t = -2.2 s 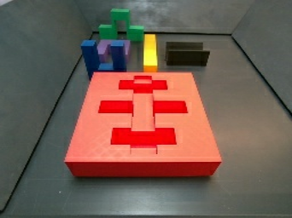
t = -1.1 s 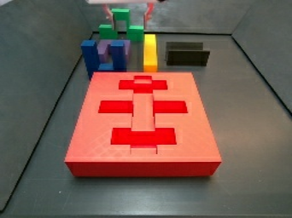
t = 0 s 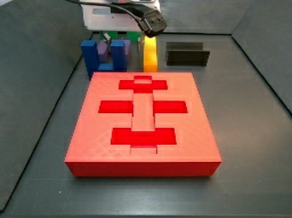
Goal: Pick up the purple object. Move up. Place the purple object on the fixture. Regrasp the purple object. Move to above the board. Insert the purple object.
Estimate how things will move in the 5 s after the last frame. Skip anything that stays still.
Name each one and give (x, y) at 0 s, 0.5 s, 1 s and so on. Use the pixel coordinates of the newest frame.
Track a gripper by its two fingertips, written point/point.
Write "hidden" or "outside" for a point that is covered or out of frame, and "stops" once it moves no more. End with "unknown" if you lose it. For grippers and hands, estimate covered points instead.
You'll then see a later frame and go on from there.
purple U-shaped block: (114, 51) (114, 51) (114, 51) (114, 50) (114, 49) (113, 49) (111, 43) (108, 34) (122, 25) (137, 15) (145, 17)
gripper: (138, 51)/(112, 51) (138, 56)/(112, 55) (138, 57)/(111, 56) (130, 57)/(118, 57) (131, 56)/(119, 55) (129, 56)/(118, 56) (128, 56)/(116, 56) (127, 40)/(114, 40) (144, 21)/(131, 21) (157, 14)/(143, 14) (166, 19)/(152, 19)

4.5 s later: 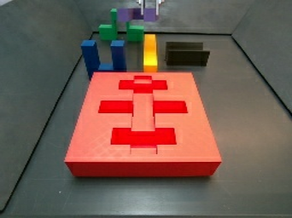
purple U-shaped block: (137, 15) (145, 17) (153, 20) (162, 24) (170, 28) (176, 31) (182, 35) (188, 35) (189, 37) (190, 40) (190, 43)
gripper: (157, 14)/(143, 14) (166, 19)/(152, 19) (174, 20)/(160, 19) (183, 21)/(169, 20) (191, 27)/(177, 27) (197, 30)/(183, 30) (202, 34)/(188, 34) (208, 32)/(194, 33) (207, 36)/(194, 37) (210, 36)/(196, 37) (211, 40)/(197, 40)

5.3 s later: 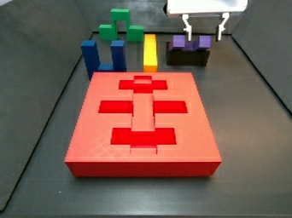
gripper: (216, 40)/(192, 41) (224, 37)/(193, 39) (232, 31)/(199, 32) (233, 33)/(200, 33) (232, 30)/(199, 31) (225, 31)/(194, 31) (223, 32)/(193, 34) (219, 40)/(191, 42) (218, 44)/(190, 45) (218, 45)/(191, 46) (220, 41)/(192, 42)

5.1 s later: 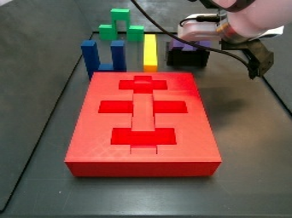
gripper: (219, 42)/(192, 42) (213, 44)/(196, 44) (210, 43)/(197, 43) (211, 44)/(198, 43) (210, 44)/(197, 44) outside outside outside outside outside outside

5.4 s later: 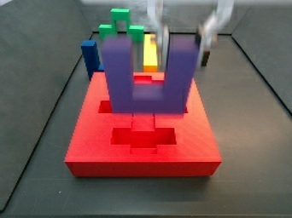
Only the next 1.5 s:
purple U-shaped block: (149, 77) (148, 107) (145, 113) (144, 118)
gripper: (194, 64)/(163, 63) (190, 95)/(160, 94) (184, 103)/(157, 102) (182, 113)/(155, 112)

